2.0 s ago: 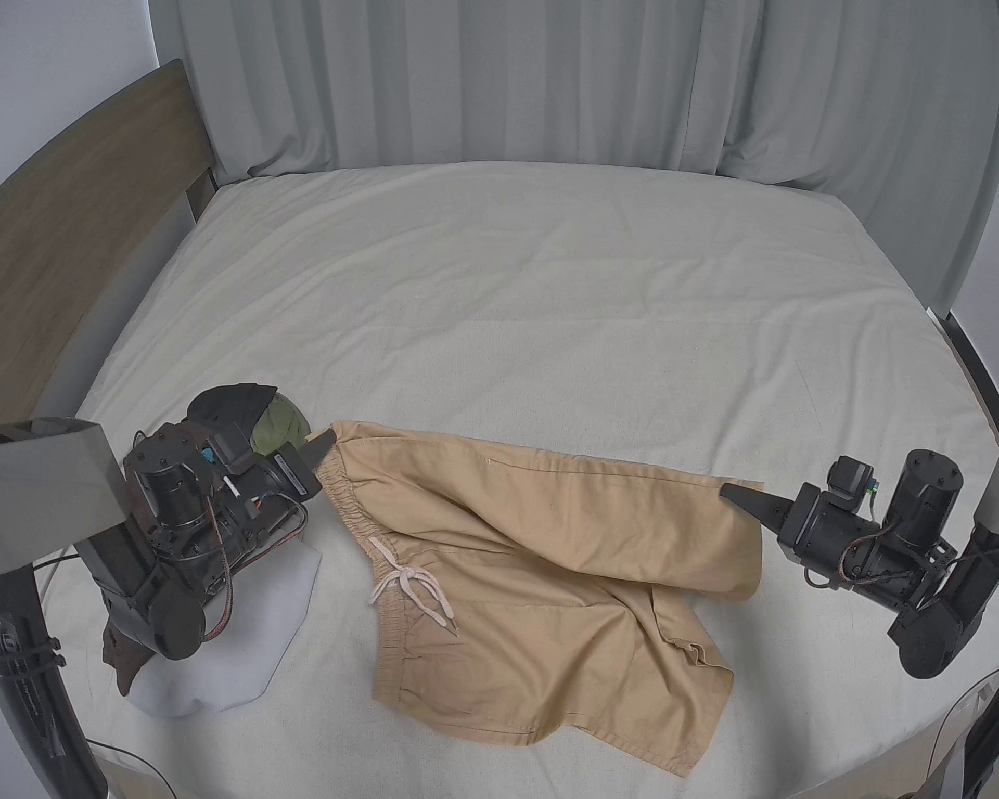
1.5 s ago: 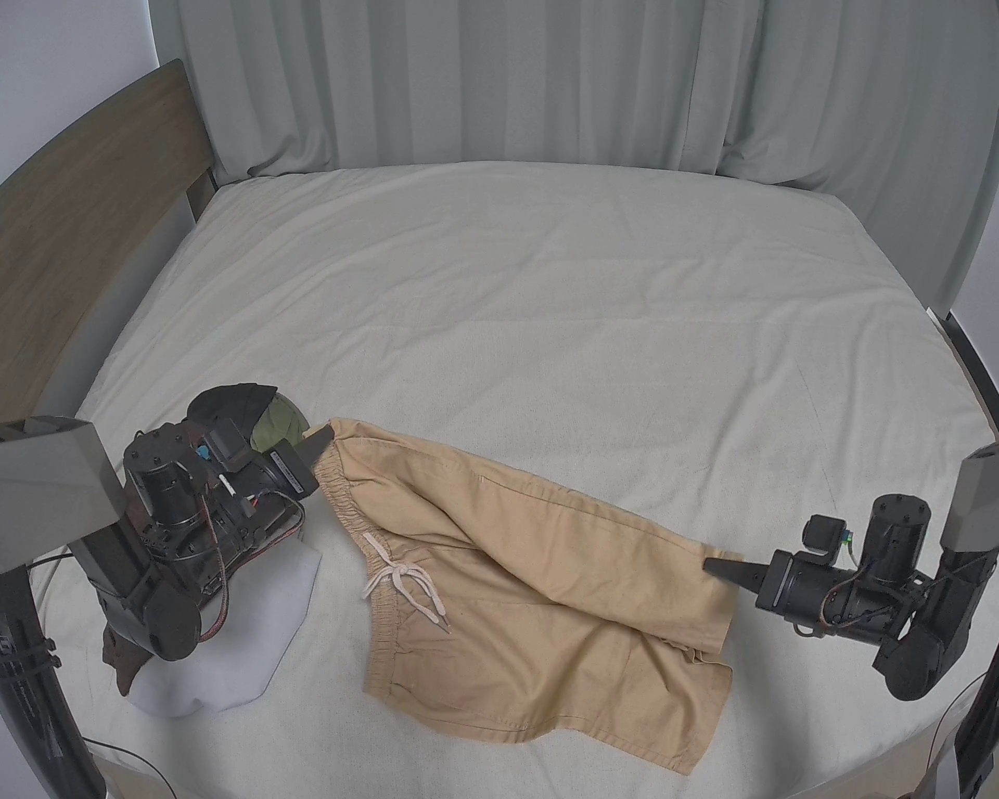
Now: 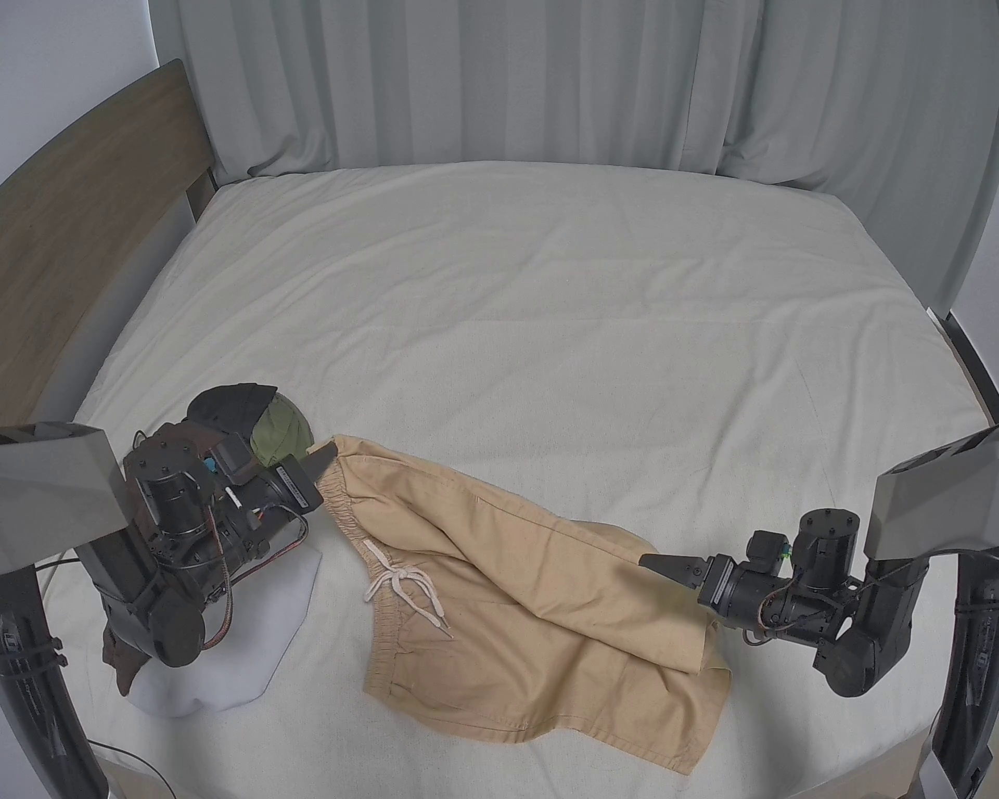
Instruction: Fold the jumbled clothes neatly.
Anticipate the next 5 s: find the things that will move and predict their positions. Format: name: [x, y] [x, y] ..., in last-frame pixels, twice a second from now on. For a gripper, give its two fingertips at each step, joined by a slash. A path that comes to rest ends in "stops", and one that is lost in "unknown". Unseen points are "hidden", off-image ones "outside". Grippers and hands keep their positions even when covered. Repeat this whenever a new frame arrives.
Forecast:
tan drawstring shorts: [521, 609] [521, 609] [522, 601] [514, 574] [507, 556] [507, 548] [510, 544] stops
robot's left gripper: [332, 451]/[335, 450] [331, 451]/[334, 449] [331, 446]/[333, 445] [321, 407]/[323, 406] [309, 382]/[311, 380] [306, 380]/[309, 378] [299, 381]/[302, 380] [301, 387]/[304, 386] stops
robot's right gripper: [643, 557]/[676, 584] [649, 549]/[674, 576] [669, 536]/[670, 538] [692, 481]/[693, 483] [704, 456]/[705, 457] [712, 433]/[714, 435] [728, 416]/[730, 417] [736, 412]/[738, 412] [744, 408]/[746, 408] [752, 408]/[754, 408] [755, 407]/[757, 408]

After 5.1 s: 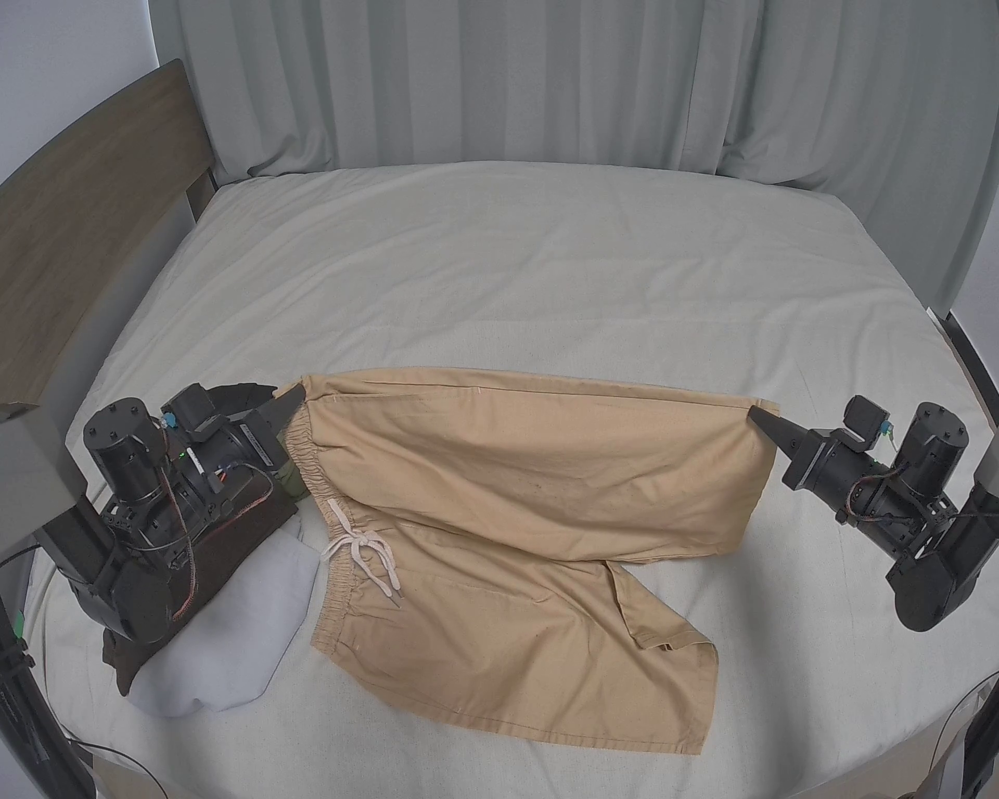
robot's left gripper: [297, 393]/[299, 392] [299, 393]/[302, 393] [307, 385]/[310, 384] [316, 383]/[318, 382] [325, 377]/[328, 376] [335, 377]/[337, 376] [339, 379]/[342, 378] [326, 392]/[369, 376] [327, 422]/[374, 405] [301, 466]/[346, 456] [272, 479]/[314, 505]
robot's right gripper: [754, 408]/[756, 408] [744, 403]/[746, 403] [733, 386]/[735, 386] [722, 373]/[725, 374] [707, 370]/[709, 370] [698, 356]/[700, 357] [691, 358]/[694, 358] [678, 366]/[717, 372] [680, 426]/[722, 427] [692, 502]/[738, 478] [692, 557]/[734, 516]

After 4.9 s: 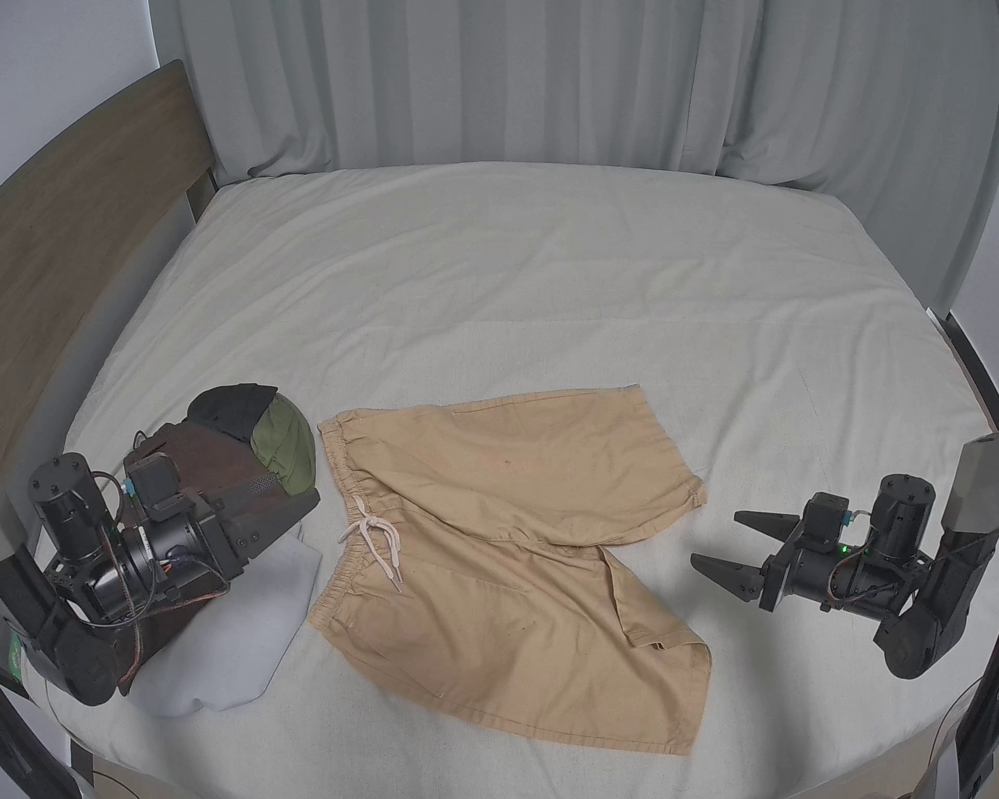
robot's left gripper: [274, 479]/[314, 497] [278, 491]/[327, 543] [288, 509]/[337, 565] [289, 514]/[338, 569] [295, 515]/[344, 572] stops
robot's right gripper: [694, 555]/[737, 514] [683, 577]/[725, 535] [653, 634]/[692, 584] [630, 661]/[668, 611] [623, 658]/[661, 611] [626, 653]/[664, 610] [647, 629]/[649, 627] [664, 603]/[667, 600] [690, 572]/[693, 570] [705, 548]/[708, 546] [694, 552]/[712, 540]

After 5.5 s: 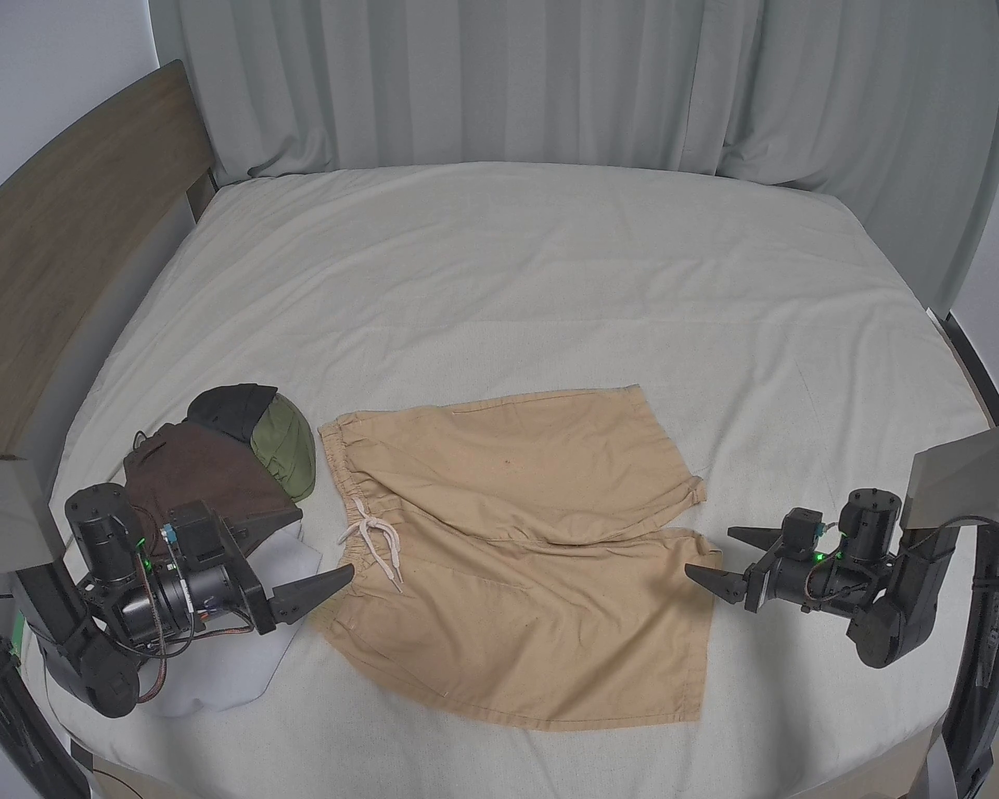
robot's left gripper: [302, 516]/[351, 571] [299, 522]/[347, 574] [299, 535]/[344, 582] [291, 565]/[332, 598] [293, 594]/[332, 619] [303, 613]/[339, 619] [315, 612]/[355, 607] [332, 617]/[343, 616] stops
robot's right gripper: [688, 564]/[730, 529] [674, 582]/[716, 537] [668, 590]/[710, 542] [666, 592]/[708, 544] [666, 593]/[708, 546] [666, 594]/[708, 547] [667, 594]/[709, 547] [668, 595]/[710, 548] [670, 616]/[711, 570] [682, 663]/[719, 623] [679, 691]/[715, 654]

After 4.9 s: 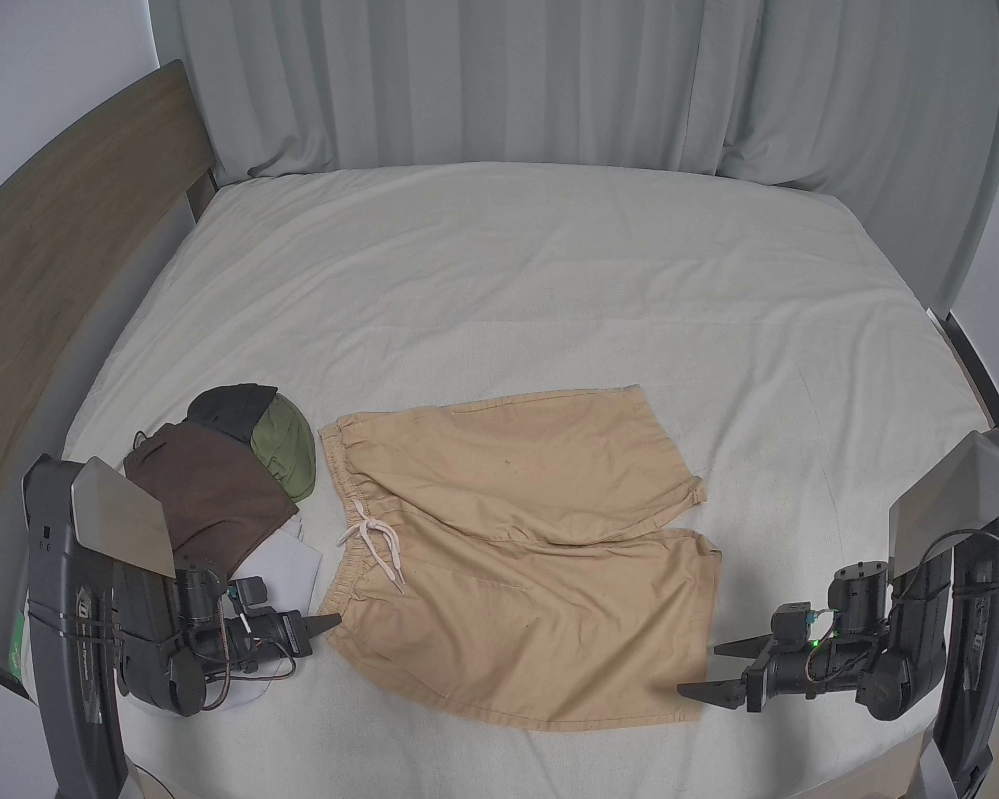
robot's left gripper: [337, 621]/[341, 621] [337, 621]/[341, 621] [337, 621]/[340, 621] [337, 621]/[340, 621] [337, 642]/[340, 643] [330, 673]/[333, 675] [329, 681]/[332, 683] [331, 661]/[334, 663] [332, 629]/[335, 631] [332, 609]/[335, 611] [327, 585]/[330, 586]
robot's right gripper: [680, 685]/[716, 648] [676, 706]/[712, 671] [664, 726]/[699, 692] [680, 707]/[682, 705] [696, 701]/[698, 699] [703, 700]/[705, 698] [702, 699]/[704, 696] [706, 675]/[707, 672] [708, 641]/[710, 639] [713, 610]/[715, 608] [719, 596]/[721, 594]

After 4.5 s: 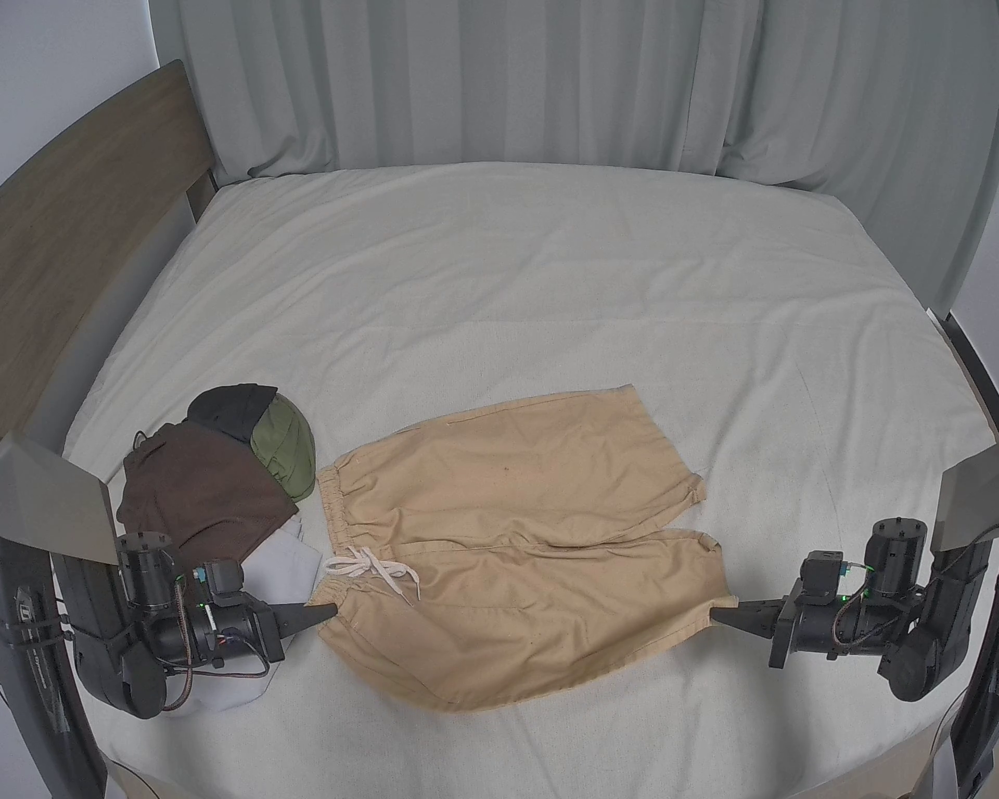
tan drawstring shorts: [517, 548] [516, 541] [515, 533] [515, 527] [514, 522] [515, 514] [518, 504] [520, 494] [521, 487] stops
robot's left gripper: [332, 609]/[335, 611] [327, 585]/[330, 586] [324, 570]/[327, 570] [320, 560]/[323, 560] [320, 559]/[323, 559] [317, 551]/[320, 551] [314, 539]/[317, 539] [311, 515]/[315, 514] [311, 495]/[315, 494] stops
robot's right gripper: [713, 610]/[715, 608] [719, 596]/[721, 594] [723, 589]/[724, 586] [721, 584]/[723, 581] [724, 573]/[725, 570] [720, 532]/[722, 530] [710, 476]/[712, 475] [699, 434]/[701, 433] [689, 398]/[690, 397] [675, 381]/[676, 380] [663, 371]/[665, 370]

